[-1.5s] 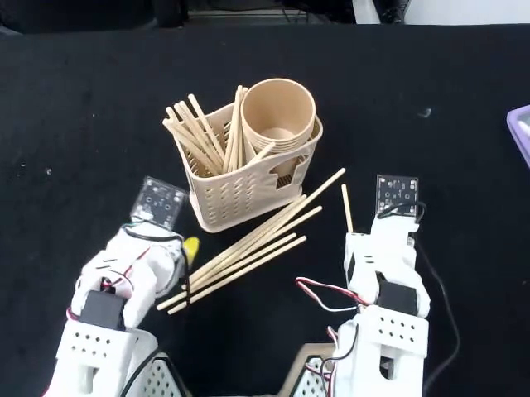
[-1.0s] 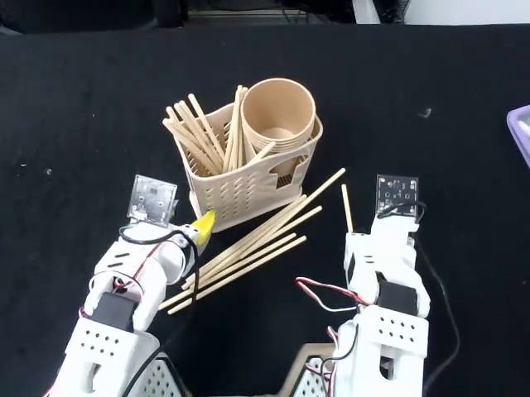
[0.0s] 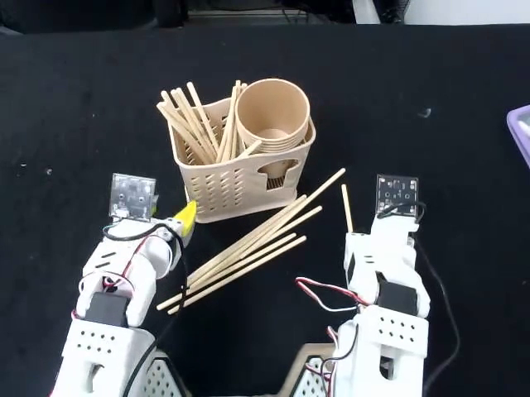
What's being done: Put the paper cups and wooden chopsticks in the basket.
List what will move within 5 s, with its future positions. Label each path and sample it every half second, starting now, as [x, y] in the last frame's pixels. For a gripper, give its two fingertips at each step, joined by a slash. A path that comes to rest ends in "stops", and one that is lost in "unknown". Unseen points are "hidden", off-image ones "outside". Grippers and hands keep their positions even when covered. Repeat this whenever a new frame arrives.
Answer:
wooden chopstick: [354, 252] [354, 252] [354, 252] [351, 253] [349, 253] [347, 254] [369, 211] [384, 153] [297, 106] [241, 102] [198, 107]
left gripper: [195, 201]/[157, 196] [204, 235]/[171, 223] [214, 269]/[185, 251] [216, 275]/[188, 256] [219, 282]/[191, 261] [222, 289]/[194, 266] [222, 289]/[194, 266] [200, 267]/[170, 252] [154, 229]/[116, 225] [146, 220]/[105, 218] [149, 219]/[107, 217]
right gripper: [354, 248]/[384, 248] [354, 248]/[384, 248] [354, 248]/[383, 248] [351, 252]/[373, 252] [348, 256]/[363, 255] [345, 260]/[353, 259] [367, 224]/[374, 223] [380, 180]/[389, 180] [303, 145]/[314, 142] [245, 131]/[255, 126] [197, 121]/[206, 115]

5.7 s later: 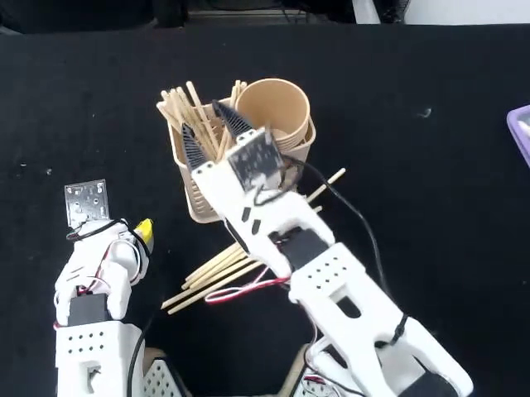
wooden chopstick: [287, 216] [287, 216] [287, 216] [287, 216] [288, 217] [298, 224] [311, 232] [316, 236] [323, 241] [329, 251] [328, 248]
wooden chopstick: [246, 238] [246, 238] [246, 238] [246, 238] [246, 238] [245, 238] [244, 238] [243, 237] [241, 232] [241, 227] [241, 225]
wooden chopstick: [257, 247] [257, 247] [257, 247] [257, 247] [257, 247] [264, 253] [274, 260] [277, 263] [279, 264] [281, 265] [284, 261]
wooden chopstick: [227, 271] [227, 271] [227, 271] [227, 271] [227, 271] [232, 274] [239, 278] [241, 277] [242, 279] [244, 275] [239, 252]
wooden chopstick: [238, 275] [238, 275] [238, 275] [238, 275] [238, 275] [247, 275] [259, 274] [263, 273] [253, 273] [246, 271] [239, 250]
wooden chopstick: [243, 246] [243, 246] [243, 246] [243, 246] [243, 246] [247, 254] [251, 265] [251, 266] [260, 269] [264, 273] [264, 275]
wooden chopstick: [251, 246] [251, 246] [251, 246] [251, 246] [251, 246] [261, 257] [273, 271] [277, 276] [279, 277] [283, 281] [288, 284]
left gripper: [150, 219]/[108, 217] [150, 219]/[108, 217] [120, 222]/[81, 226] [115, 220]/[76, 226] [107, 219]/[68, 226] stops
right gripper: [184, 124]/[214, 101] [214, 156]/[224, 150] [253, 294]/[260, 266] [247, 288]/[252, 254] [245, 281]/[249, 245] [252, 280]/[255, 251] [260, 282]/[263, 261] [260, 279]/[263, 263] [263, 281]/[266, 266] [264, 280]/[267, 269] [262, 261]/[264, 252]

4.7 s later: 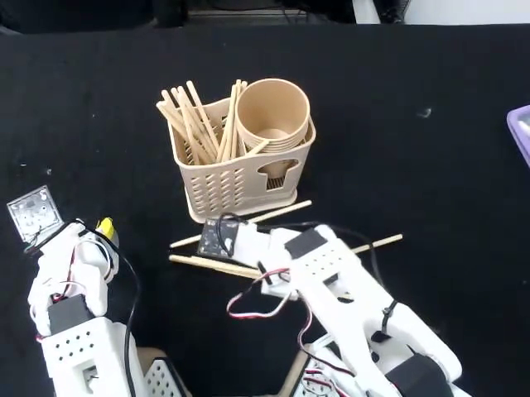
wooden chopstick: [330, 256] [328, 246] [327, 240] stops
wooden chopstick: [244, 271] [224, 240] [186, 209] [176, 132] [181, 82] [200, 102] [205, 137] stops
wooden chopstick: [244, 270] [224, 238] [186, 208] [177, 131] [182, 82] [200, 103] [198, 151] [195, 157] stops
right gripper: [264, 279]/[266, 270] [252, 252]/[255, 243] [228, 229]/[232, 221] [201, 157]/[210, 150] [192, 111]/[204, 105] [204, 110]/[220, 99] [210, 116]/[234, 97] [252, 219]/[267, 197] [285, 300]/[294, 275] [283, 295]/[290, 272] [277, 293]/[281, 274]

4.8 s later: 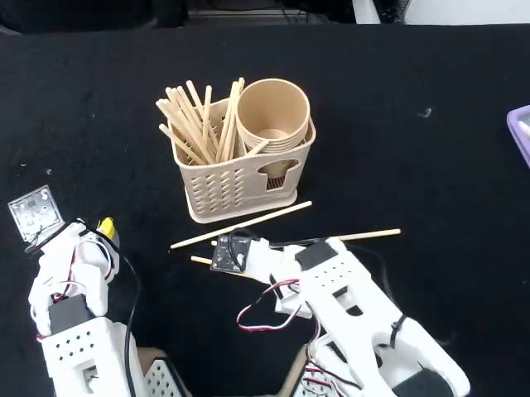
wooden chopstick: [264, 275] [261, 279] [246, 228] [222, 140] [206, 95] [195, 78] [195, 97] [198, 125] [199, 136] stops
wooden chopstick: [288, 284] [286, 287] [267, 243] [235, 167] [213, 125] [199, 105] [204, 118] [215, 139] [219, 147] stops
right gripper: [277, 294]/[282, 271] [276, 291]/[279, 278] [257, 244]/[263, 234] [226, 166]/[239, 156] [207, 127]/[222, 118] [197, 115]/[211, 107] [221, 176]/[233, 162] [254, 256]/[263, 234] [277, 282]/[284, 255] [294, 271]/[300, 241] [296, 267]/[299, 249]

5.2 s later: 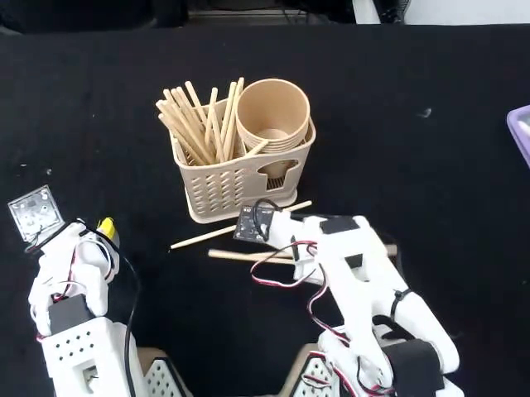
wooden chopstick: [323, 253] [309, 309] [298, 352] [298, 355] [298, 355] [298, 355] [298, 355] [298, 355] [298, 355] [298, 355] hidden
wooden chopstick: [282, 261] [256, 253] [214, 228] [200, 210] [194, 193] [201, 164] [209, 134] [210, 129] stops
wooden chopstick: [219, 147] [219, 147] [219, 147] [219, 147] [219, 147] [220, 146] [222, 145] [226, 141] [229, 138] stops
left gripper: [109, 218]/[70, 225] [109, 218]/[70, 225] [109, 218]/[70, 225] [109, 218]/[70, 225] [109, 218]/[70, 225] [109, 218]/[70, 225] [109, 218]/[70, 225] [109, 218]/[70, 225] [103, 217]/[65, 226] [81, 218]/[45, 232] [39, 227]/[16, 249]
right gripper: [296, 265]/[299, 251] [287, 266]/[290, 257] [258, 250]/[262, 242] [238, 236]/[243, 228] [226, 218]/[233, 209] [219, 177]/[234, 163] [212, 135]/[236, 116] [239, 231]/[254, 208] [262, 332]/[266, 304] [261, 368]/[260, 342] [256, 372]/[253, 355]

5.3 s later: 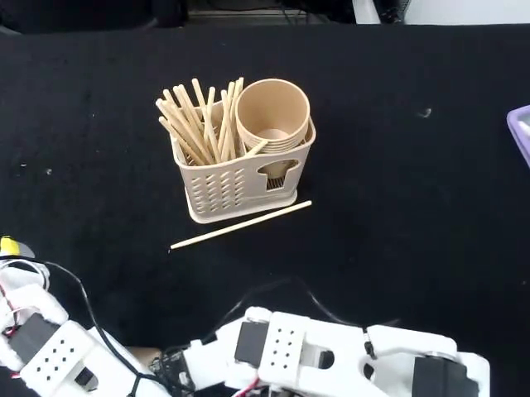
wooden chopstick: hidden hidden hidden hidden [238, 138] [220, 123] [210, 124] [209, 143] stops
left gripper: [5, 237]/[0, 265] [3, 238]/[0, 266] [6, 237]/[0, 264] [15, 231]/[0, 257] [45, 221]/[12, 242] [53, 220]/[19, 239] [71, 219]/[36, 234] [100, 218]/[63, 227] [145, 237]/[108, 234] [176, 248]/[145, 241] [176, 234]/[145, 231]
right gripper: [255, 369]/[253, 361] [246, 357]/[246, 350] [245, 279]/[248, 272] [239, 181]/[246, 175] [219, 98]/[229, 93] [200, 82]/[210, 76] [219, 99]/[233, 88] [281, 154]/[304, 134] [344, 193]/[376, 184] [343, 220]/[374, 215] [341, 232]/[372, 227]

